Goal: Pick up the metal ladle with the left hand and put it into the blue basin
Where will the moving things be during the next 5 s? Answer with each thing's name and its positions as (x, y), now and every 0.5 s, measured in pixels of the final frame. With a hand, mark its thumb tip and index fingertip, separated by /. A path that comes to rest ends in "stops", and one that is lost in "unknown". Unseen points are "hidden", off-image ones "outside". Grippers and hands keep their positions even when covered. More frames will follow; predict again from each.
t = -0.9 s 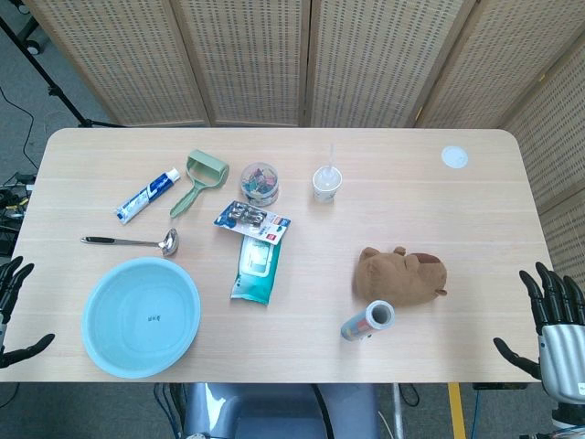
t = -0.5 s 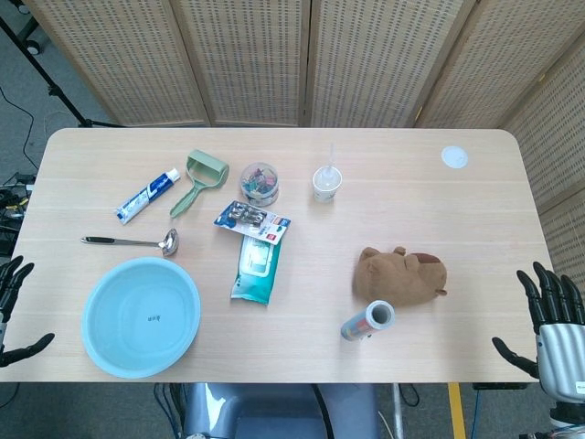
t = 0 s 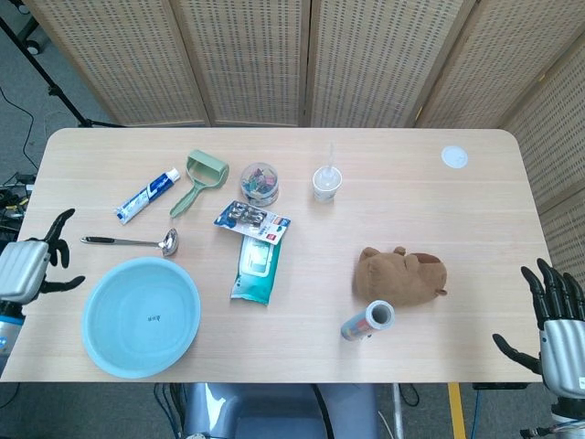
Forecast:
metal ladle with black handle: (132, 242) (132, 242) (132, 242) (132, 242) (132, 242) (132, 242) (132, 242) (135, 232) (129, 220) (121, 240) (122, 273)
left robot hand: (84, 278)/(74, 210) (90, 252)/(89, 213) (101, 248)/(101, 222) (107, 245)/(107, 229) (108, 245)/(107, 233) (109, 246)/(108, 235) (110, 244)/(110, 238) (108, 232)/(109, 227) (98, 216)/(100, 211) (92, 230)/(95, 224) (92, 254)/(96, 248)
right robot hand: (495, 336)/(523, 268) (488, 336)/(513, 269) (487, 334)/(511, 268) (488, 333)/(511, 267) (487, 333)/(509, 268) (486, 334)/(507, 268) (485, 335)/(506, 268) (484, 335)/(506, 269) (484, 336)/(507, 270) (486, 337)/(510, 269) (488, 337)/(514, 269)

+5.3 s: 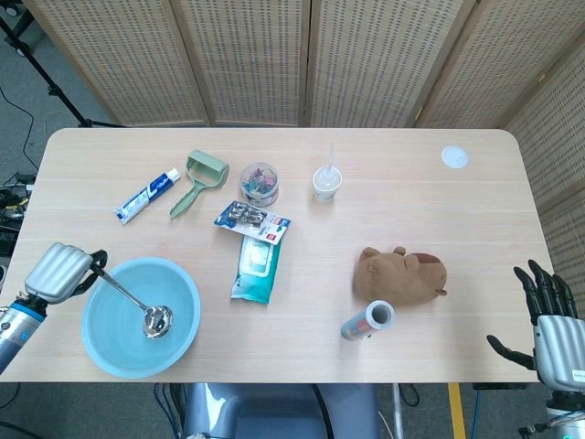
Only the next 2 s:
metal ladle with black handle: (130, 297) (140, 309) (146, 300) (148, 288) (143, 284)
left robot hand: (97, 273)/(101, 267) (115, 283)/(119, 276) (121, 274)/(125, 267) (118, 264)/(122, 257) (111, 260)/(114, 253)

